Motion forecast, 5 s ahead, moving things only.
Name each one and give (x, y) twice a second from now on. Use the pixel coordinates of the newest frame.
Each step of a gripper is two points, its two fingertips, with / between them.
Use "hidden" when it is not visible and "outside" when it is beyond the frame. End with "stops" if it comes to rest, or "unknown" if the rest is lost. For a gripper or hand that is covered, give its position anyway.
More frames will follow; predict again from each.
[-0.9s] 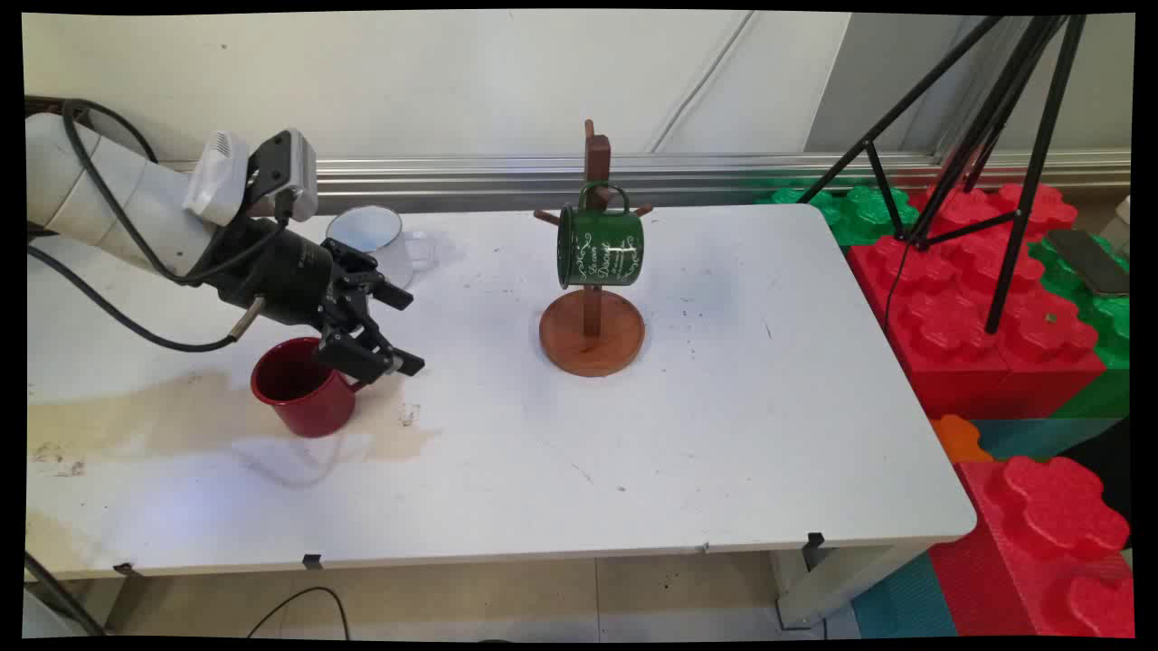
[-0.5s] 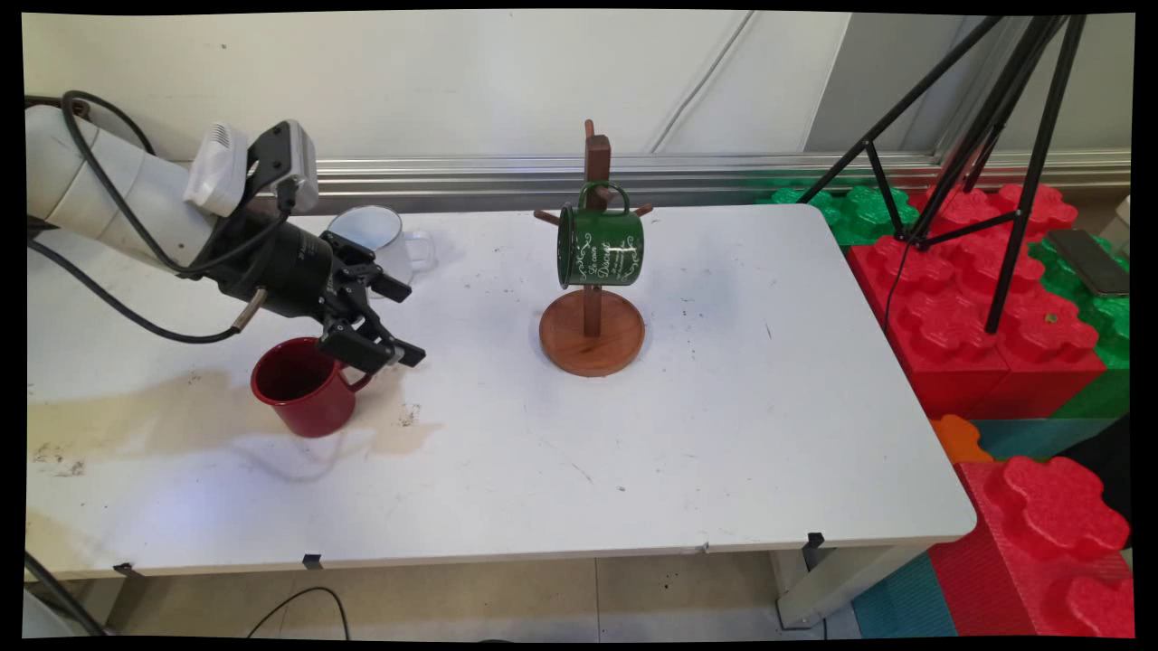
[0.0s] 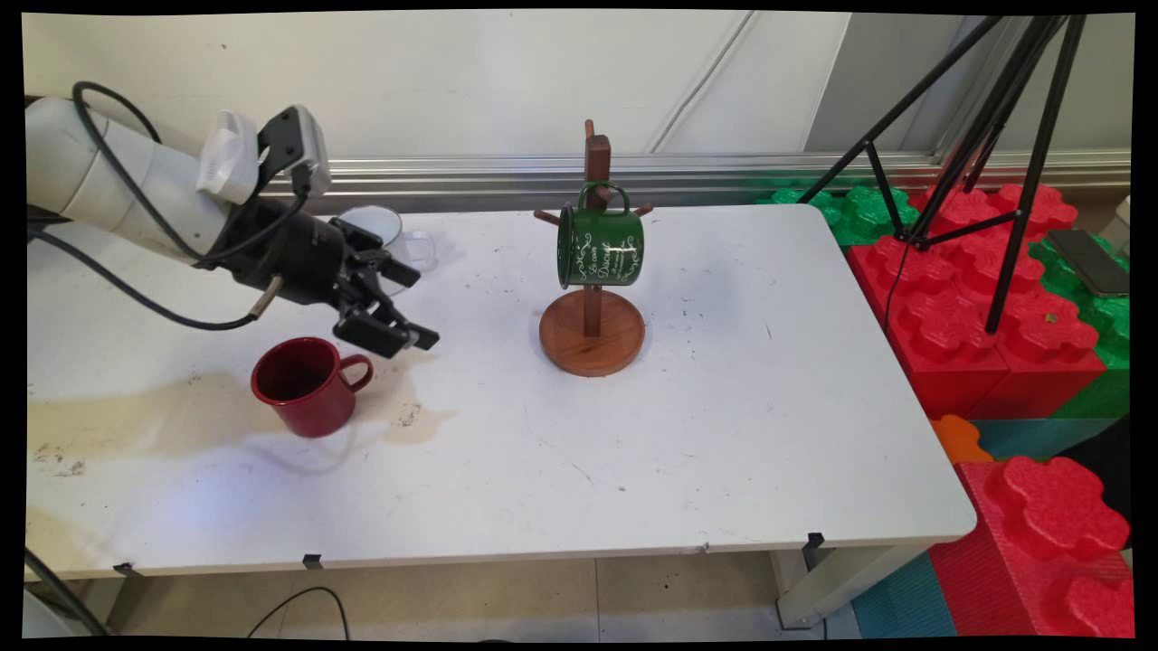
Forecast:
green mug with white lettering: (601, 244) (601, 244) (601, 244) (601, 244) (601, 244) (601, 244) (603, 242) (603, 237) (601, 233) (593, 249) (561, 263)
black robot gripper: (434, 340)/(416, 278) (470, 316)/(447, 255) (511, 296)/(483, 237) (554, 293)/(522, 238) (589, 294)/(555, 241) (613, 292)/(578, 242) (619, 281)/(595, 250) (609, 268)/(602, 258) (605, 265)/(598, 254) (594, 286)/(588, 274) (558, 300)/(554, 288)

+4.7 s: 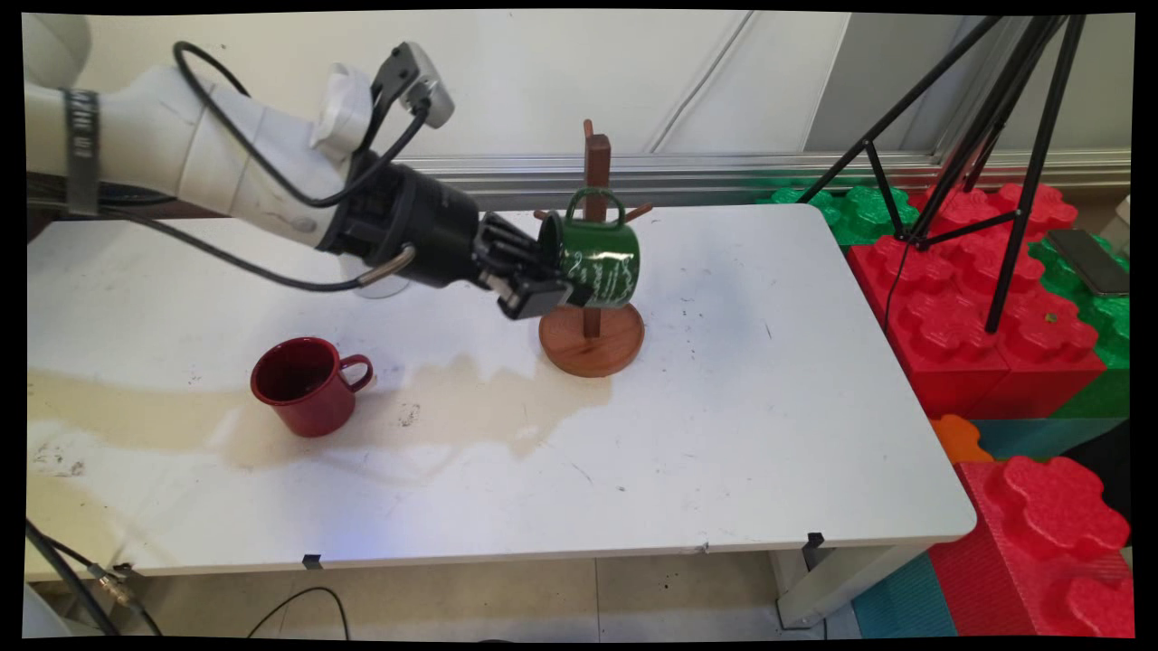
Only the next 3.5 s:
green mug with white lettering: (590, 257) (546, 266) (502, 275) (460, 284) (440, 286) (433, 287) (434, 295) (435, 308)
black robot gripper: (590, 297)/(584, 284) (542, 302)/(539, 290) (495, 308)/(493, 296) (449, 313)/(449, 302) (429, 315)/(429, 304) (419, 310)/(420, 300) (420, 317)/(421, 308) (421, 325)/(423, 316)

